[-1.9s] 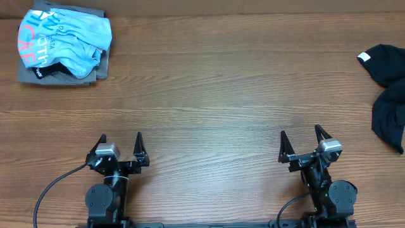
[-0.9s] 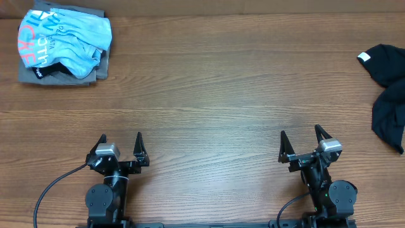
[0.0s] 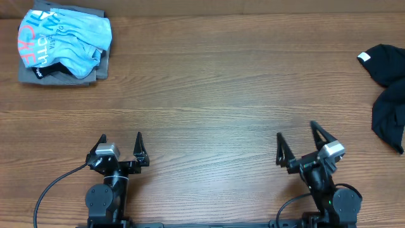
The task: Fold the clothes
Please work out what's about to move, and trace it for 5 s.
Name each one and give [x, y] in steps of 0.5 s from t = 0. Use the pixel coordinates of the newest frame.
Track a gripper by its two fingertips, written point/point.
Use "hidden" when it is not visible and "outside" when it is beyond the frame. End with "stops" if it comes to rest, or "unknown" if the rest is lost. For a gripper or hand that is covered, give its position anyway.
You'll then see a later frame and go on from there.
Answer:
black t-shirt: [392, 92] [392, 92] [392, 92] [392, 92] [392, 92] [392, 92] [392, 92] [392, 92] [392, 92] [392, 83] [354, 76]
robot's right gripper: [276, 135]/[307, 122] [262, 163]/[279, 134] [293, 116]/[323, 106] [382, 51]/outside [397, 94]/outside [389, 102]/outside [388, 107]/[403, 119] [395, 107]/[404, 114] [399, 111]/[399, 111] outside [360, 30]/[361, 30]

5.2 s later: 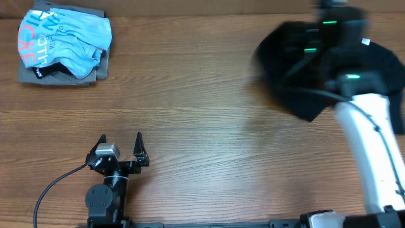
black t-shirt: [329, 75] [286, 81] [260, 87] [259, 92] stops
robot's right gripper: [274, 29]/[274, 29] [207, 44]/[207, 44] [204, 52]/[204, 52] [202, 64]/[217, 63] [299, 71]/[329, 86] [280, 96]/[302, 112] [257, 111]/[282, 116] [263, 110]/[288, 113] [258, 108]/[282, 111] [263, 112]/[287, 115] [259, 111]/[282, 111]

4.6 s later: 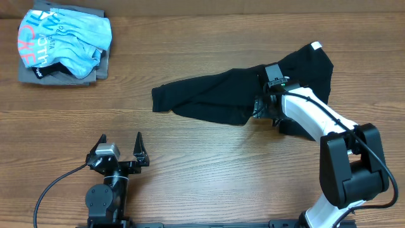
black t-shirt: [259, 93] [259, 93] [259, 93] [261, 93] [262, 94] [263, 99] [265, 104] stops
robot's left gripper: [104, 136]/[137, 132] [104, 136]/[137, 132] [104, 136]/[137, 132] [104, 136]/[137, 132] [104, 136]/[137, 132] [104, 136]/[137, 132] [104, 136]/[137, 132] [104, 136]/[137, 132] [105, 131]/[138, 129] [116, 112]/[151, 123] [162, 86]/[186, 99]
robot's right gripper: [262, 112]/[285, 114] [259, 111]/[282, 111] [266, 111]/[284, 111] [271, 106]/[280, 106] [281, 97]/[282, 97] [301, 96]/[301, 96] [303, 99]/[303, 99] [314, 96]/[314, 96] [312, 98]/[312, 98] stops

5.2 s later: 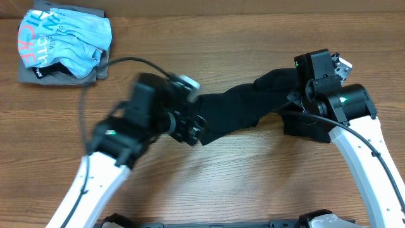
black t-shirt: [266, 106] [268, 105] [270, 105] [272, 104] [273, 104] [273, 104] [276, 103] [274, 113] [266, 133] [257, 143] [247, 118]
robot's left gripper: [176, 102]/[205, 119] [185, 120]/[210, 138] [194, 125]/[216, 144] [201, 128]/[220, 150] [203, 130]/[220, 152] [209, 138]/[210, 139] [206, 138]/[206, 138] [194, 103]/[194, 103] [160, 112]/[161, 112] [160, 67]/[160, 67] [154, 28]/[157, 28]
robot's right gripper: [309, 95]/[309, 95] [315, 93]/[315, 93] [316, 90]/[316, 90] [317, 89]/[317, 89] [317, 90]/[317, 91] [317, 92]/[317, 92] [316, 92]/[316, 92] [330, 104]/[330, 104] [357, 128]/[357, 128] [378, 95]/[378, 96] [304, 40]/[315, 46]

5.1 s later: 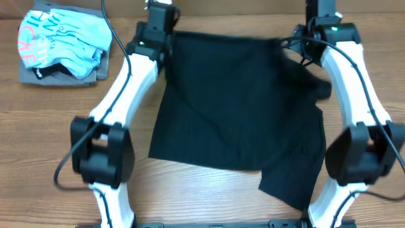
black t-shirt: [246, 113] [246, 113] [246, 113] [246, 113] [246, 113] [246, 113] [239, 111] [228, 109] [219, 108] [211, 110] [204, 112]
robot's left gripper: [143, 30]/[158, 33] [133, 60]/[163, 66] [140, 91]/[171, 95] [162, 102]/[169, 102] [168, 108]/[168, 108] [168, 112]/[168, 112] [164, 112]/[164, 112] [147, 114]/[147, 114] [125, 119]/[125, 119] [109, 119]/[109, 119] [92, 110]/[118, 94]
robot's right gripper: [294, 43]/[317, 55] [300, 62]/[331, 75] [294, 80]/[325, 94] [317, 90]/[326, 95] [309, 110]/[315, 114] [305, 128]/[309, 131] [306, 131]/[309, 134] [311, 132]/[315, 135] [302, 131]/[306, 134] [290, 133]/[290, 133] [281, 52]/[302, 69]

